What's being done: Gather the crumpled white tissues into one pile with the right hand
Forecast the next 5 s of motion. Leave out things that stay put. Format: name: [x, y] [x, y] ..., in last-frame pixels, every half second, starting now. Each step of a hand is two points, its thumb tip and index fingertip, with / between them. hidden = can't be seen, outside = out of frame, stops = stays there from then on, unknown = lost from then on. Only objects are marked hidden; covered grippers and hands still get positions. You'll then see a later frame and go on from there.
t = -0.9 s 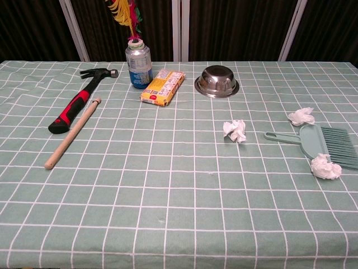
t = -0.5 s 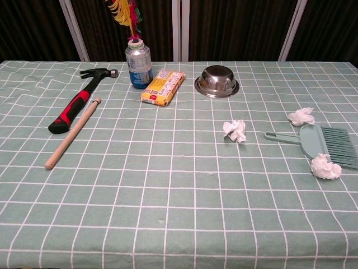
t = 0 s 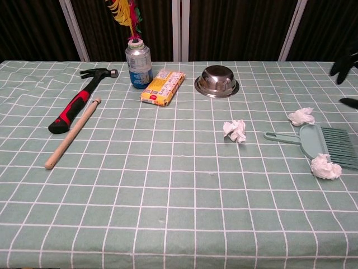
small green hand brush: [320, 144] [320, 144] [320, 144] [319, 144] [328, 127] [331, 94] [299, 103] [250, 106] [252, 91] [319, 115] [326, 141]
crumpled white tissue: [235, 131] [235, 131] [235, 131] [235, 131] [235, 131] [235, 131] [235, 131] [235, 131] [222, 133] stops
crumpled white tissue: [302, 117] [302, 117] [302, 117] hidden [302, 116] [305, 120] [305, 120] [256, 129] [242, 130] stops
right robot hand: [340, 100]/[338, 83] [288, 129]/[290, 117] [284, 141]/[287, 129] [281, 145]/[285, 134] [292, 121]/[296, 111] [307, 78]/[309, 71] [275, 90]/[275, 83] [232, 87]/[232, 82] [238, 72]/[234, 61] [304, 92]/[301, 85] [309, 117]/[310, 110]

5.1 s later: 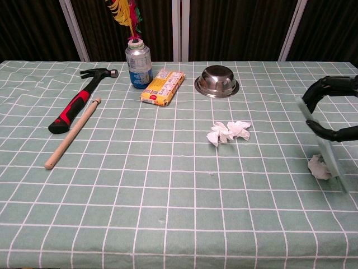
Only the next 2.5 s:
small green hand brush: [324, 146] [268, 131] [243, 119] [267, 113] [326, 117] [314, 140]
crumpled white tissue: [322, 168] [272, 153] [241, 145] [238, 144] stops
right robot hand: [307, 122]/[308, 114] [247, 110]/[250, 103] [221, 100]/[225, 92] [244, 97]/[247, 89] [296, 105]/[296, 96] [292, 113]/[285, 109]

